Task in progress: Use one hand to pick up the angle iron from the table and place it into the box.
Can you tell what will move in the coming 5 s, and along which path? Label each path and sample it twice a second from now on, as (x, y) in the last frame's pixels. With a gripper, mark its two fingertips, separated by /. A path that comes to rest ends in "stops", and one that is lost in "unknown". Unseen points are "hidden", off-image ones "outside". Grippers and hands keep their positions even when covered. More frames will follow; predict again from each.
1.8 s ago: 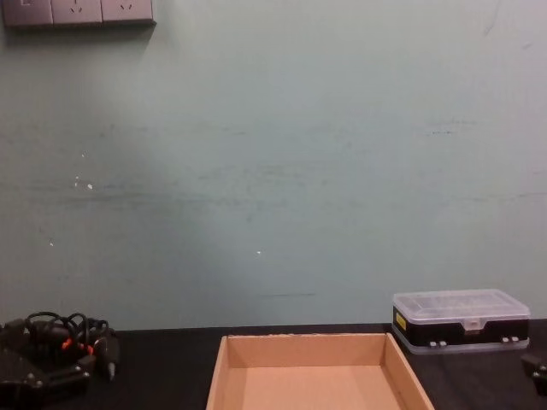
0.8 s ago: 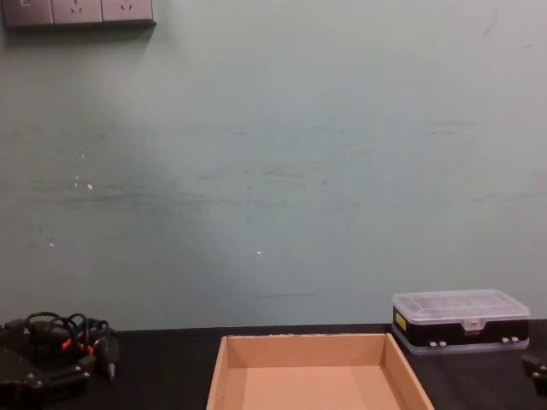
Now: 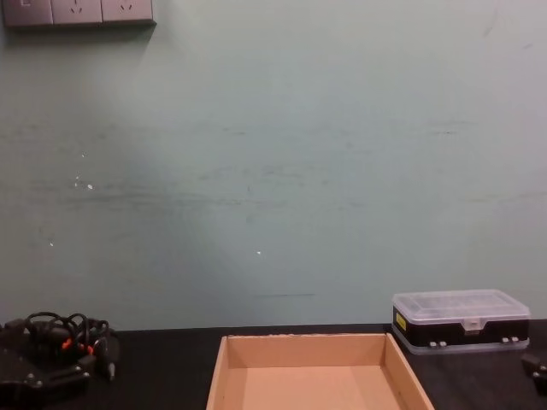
robot's right gripper: (530, 365)/outside (530, 365)/outside (530, 365)/outside (540, 386)/outside outside outside outside outside outside outside outside

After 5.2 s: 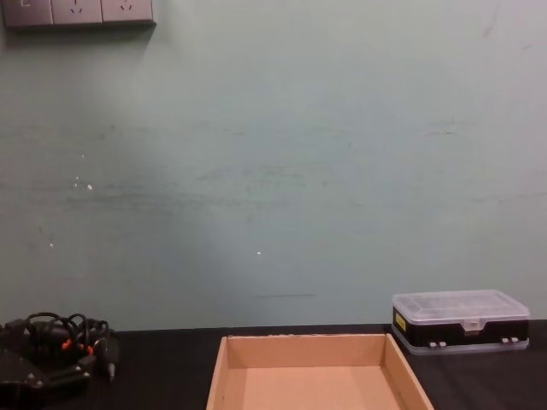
silver angle bracket: hidden (442, 330) (397, 333) (367, 351) (358, 363) (338, 384) (330, 389) stops
robot's right gripper: outside (467, 340)/(473, 336) (384, 315)/(388, 312) (354, 342)/(358, 340) (350, 347)/(355, 345) (337, 353)/(363, 340) (327, 358)/(375, 335) (326, 358)/(376, 335) (322, 349)/(373, 326) (364, 389)/(413, 354) outside

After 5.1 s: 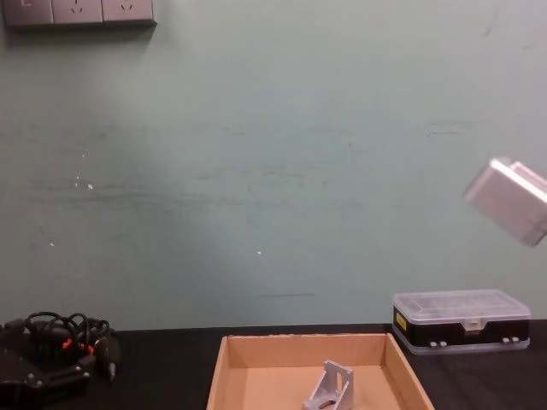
silver angle bracket: hidden hidden hidden hidden hidden hidden (386, 391) (392, 366) (388, 349) (372, 349) (369, 361)
robot's right gripper: outside outside outside outside outside outside (353, 383)/(375, 361) (364, 339)/(387, 324) (361, 334)/(383, 320) (344, 333)/(366, 322) (341, 338)/(362, 326)

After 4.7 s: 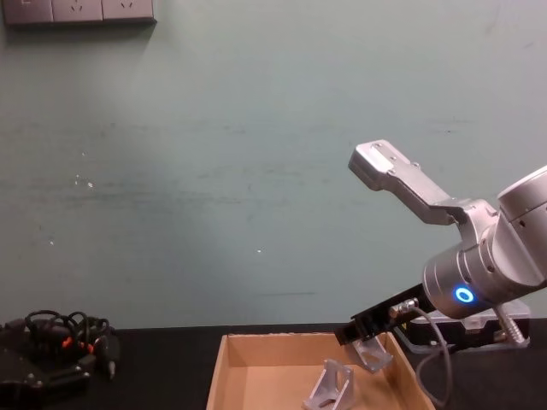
silver angle bracket: (368, 349) (369, 368) (373, 367) (378, 366) stops
robot's right gripper: (342, 337)/(363, 325) (338, 339)/(364, 324) (328, 344)/(375, 319) (328, 345)/(376, 318) (307, 342)/(355, 311) (304, 359)/(356, 321) outside/(331, 388) outside outside outside outside

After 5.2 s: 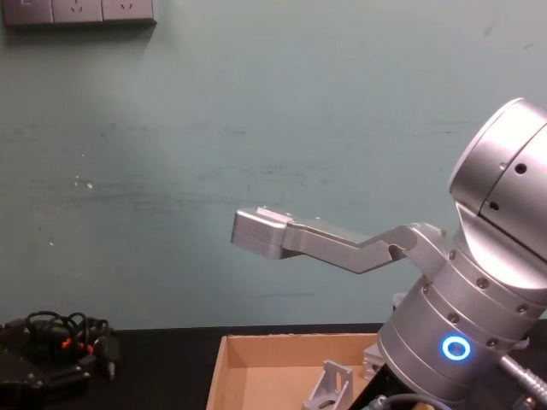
silver angle bracket: hidden hidden hidden hidden (265, 360) (266, 359) (267, 378) (266, 386) (264, 397) (263, 402) (262, 402)
robot's right gripper: outside outside outside outside (281, 381)/(286, 376) (276, 357)/(281, 353) (276, 379)/(280, 375) (273, 388)/(278, 385) (264, 396)/(283, 382) (256, 395)/(298, 364) (264, 351)/(316, 314)

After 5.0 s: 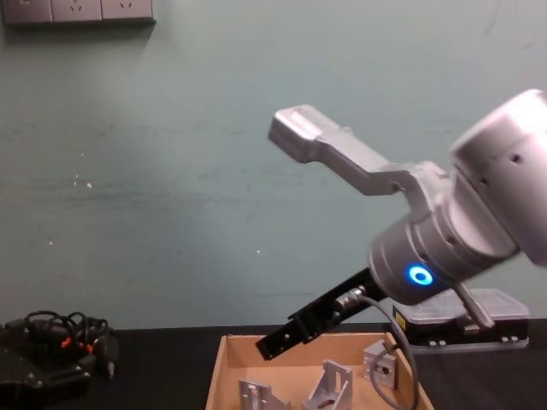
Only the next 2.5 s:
robot's right gripper: (264, 351)/(316, 314) (303, 336)/(360, 294) (328, 348)/(388, 305) stops

